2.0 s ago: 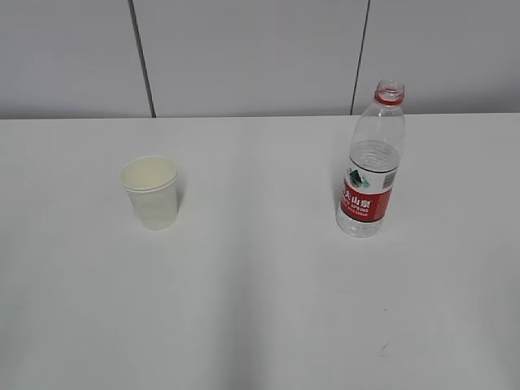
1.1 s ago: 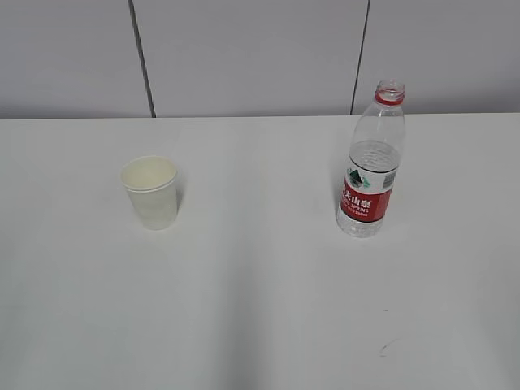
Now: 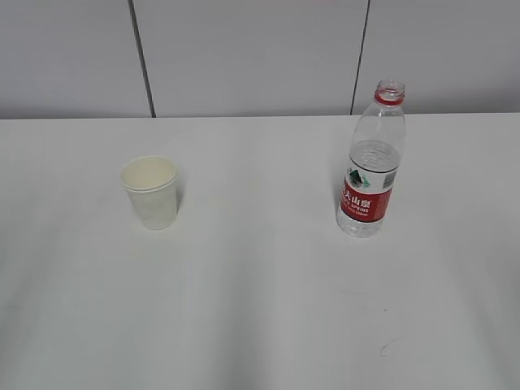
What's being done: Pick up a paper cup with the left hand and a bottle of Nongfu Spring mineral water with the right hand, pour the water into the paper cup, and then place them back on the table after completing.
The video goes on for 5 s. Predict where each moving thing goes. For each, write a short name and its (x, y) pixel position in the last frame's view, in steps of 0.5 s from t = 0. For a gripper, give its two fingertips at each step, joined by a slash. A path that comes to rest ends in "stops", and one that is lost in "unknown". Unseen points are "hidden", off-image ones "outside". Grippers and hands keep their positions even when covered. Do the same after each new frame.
robot's left gripper: outside outside outside outside (8, 194)/(42, 205) (64, 261)/(90, 275) (71, 231)/(97, 243) (78, 204)/(112, 220) (94, 195)/(135, 211) (137, 191)/(175, 203) (147, 191)/(178, 200)
robot's right gripper: outside outside outside (498, 177)/outside (461, 187)/(511, 178) (451, 197)/(500, 187) (453, 179)/(502, 170) stops

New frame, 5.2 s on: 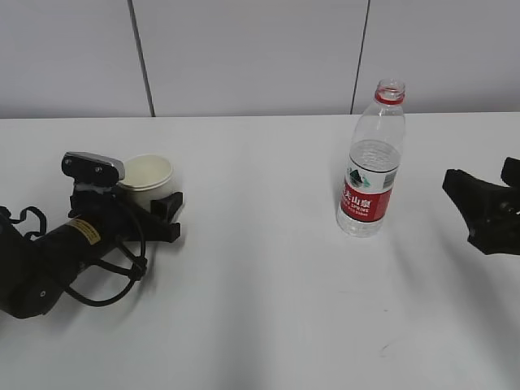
white paper cup: (149, 192) (150, 190) (151, 190) (151, 190) (151, 190) (151, 190) (152, 191) (162, 195) (182, 206) (201, 217) (222, 228)
clear water bottle with red label: (371, 163) (371, 163) (371, 163) (371, 163) (371, 163) (371, 162) (370, 160) (365, 155) (361, 156) (357, 157) (351, 158)
robot's left gripper: (150, 192)/(176, 199) (153, 192)/(176, 199) (154, 192)/(176, 199) (156, 192)/(176, 198) (156, 192)/(176, 198) (156, 192)/(176, 198) (156, 192)/(176, 198) (166, 195)/(184, 203) (181, 201)/(198, 212) (200, 214)/(215, 227) (233, 229)/(246, 245)
robot's right gripper: (453, 178)/(502, 168) (453, 178)/(502, 168) (428, 187)/(473, 178) (402, 204)/(445, 198) (378, 187)/(418, 180) (360, 187)/(398, 179) (347, 183)/(383, 174) (344, 177)/(375, 169) (347, 175)/(374, 169) (343, 178)/(369, 168) (336, 183)/(361, 166)

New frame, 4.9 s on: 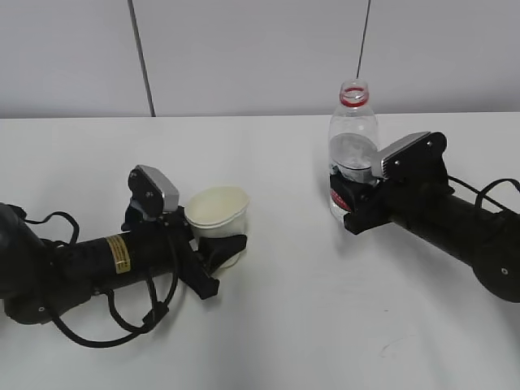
white paper cup: (218, 227) (240, 235) (246, 238) (259, 246) (266, 251) stops
clear water bottle with red label: (353, 158) (343, 161) (338, 164) (337, 164) (337, 164) (338, 159) (339, 160) stops
robot's left gripper: (226, 225)/(239, 240) (249, 236)/(264, 252) (254, 238)/(268, 254) (269, 248)/(283, 266) (273, 251)/(288, 270) stops
robot's right gripper: (339, 182)/(363, 167) (337, 187)/(358, 164) (338, 184)/(355, 156) (340, 178)/(353, 147) (343, 177)/(353, 145) (346, 169)/(355, 137) (347, 166)/(354, 136) (349, 164)/(353, 133) (351, 163)/(355, 133) stops

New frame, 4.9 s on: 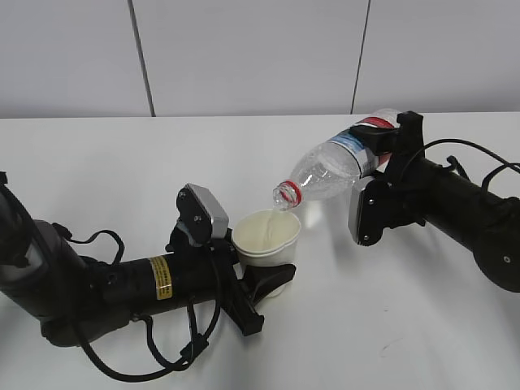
white paper cup: (266, 253) (266, 253) (266, 253) (266, 253) (266, 253) (264, 250) (261, 245) (250, 232) (231, 217) (195, 204) (157, 193)
clear water bottle with red label: (342, 158) (342, 157) (342, 157) (342, 157) (343, 156) (343, 153) (344, 148) (357, 134) (364, 127) (366, 133) (367, 141)
robot's left gripper: (273, 252)/(288, 271) (273, 252)/(288, 271) (274, 253)/(288, 272) (274, 253)/(288, 272) (274, 253)/(288, 272) (272, 252)/(287, 271) (268, 246)/(283, 264) (256, 232)/(272, 248) (237, 218)/(255, 230) (186, 196)/(205, 205) (142, 185)/(161, 191)
robot's right gripper: (355, 161)/(358, 131) (355, 160)/(358, 130) (355, 160)/(358, 130) (355, 160)/(358, 130) (355, 160)/(359, 130) (354, 162)/(361, 131) (349, 162)/(365, 132) (344, 156)/(370, 138) (343, 152)/(370, 143) (344, 162)/(371, 153) (346, 170)/(373, 161)

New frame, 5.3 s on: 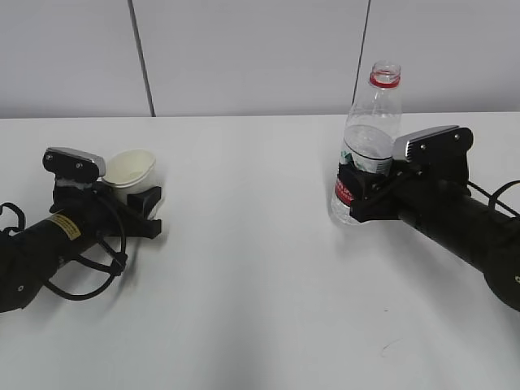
clear water bottle with red label: (367, 147) (367, 147) (367, 147) (367, 147) (367, 147) (365, 159) stops
robot's left gripper: (137, 187)/(156, 193) (136, 187)/(156, 193) (128, 186)/(157, 194) (115, 193)/(147, 201) (95, 193)/(130, 202) (64, 209)/(103, 219) (63, 209)/(102, 218) (63, 209)/(102, 219) (63, 210)/(102, 219) (63, 210)/(103, 219) (67, 210)/(106, 221)
robot's right gripper: (346, 170)/(373, 161) (346, 170)/(373, 161) (346, 170)/(373, 161) (346, 170)/(373, 161) (346, 170)/(373, 161) (345, 184)/(371, 175) (351, 181)/(378, 174) (350, 182)/(377, 175) (343, 189)/(380, 180) (355, 194)/(395, 184) (376, 193)/(418, 181)

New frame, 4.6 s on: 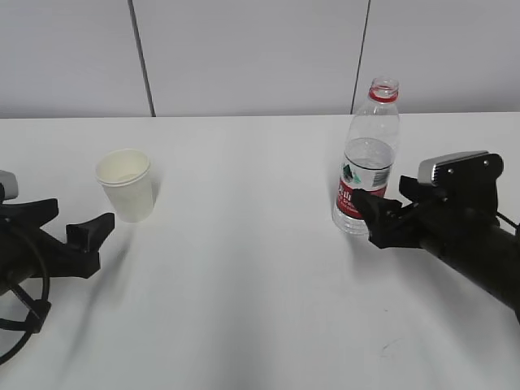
robot's left gripper: (65, 210)/(104, 220) (68, 210)/(106, 221) (65, 207)/(103, 216) (45, 224)/(82, 229) (24, 237)/(63, 241) outside/(13, 271) outside outside outside outside outside
robot's right gripper: (360, 196)/(400, 185) (381, 194)/(421, 183) (404, 210)/(445, 200) (435, 222)/(480, 213) (468, 237)/(518, 234) (502, 269)/outside outside outside outside outside outside

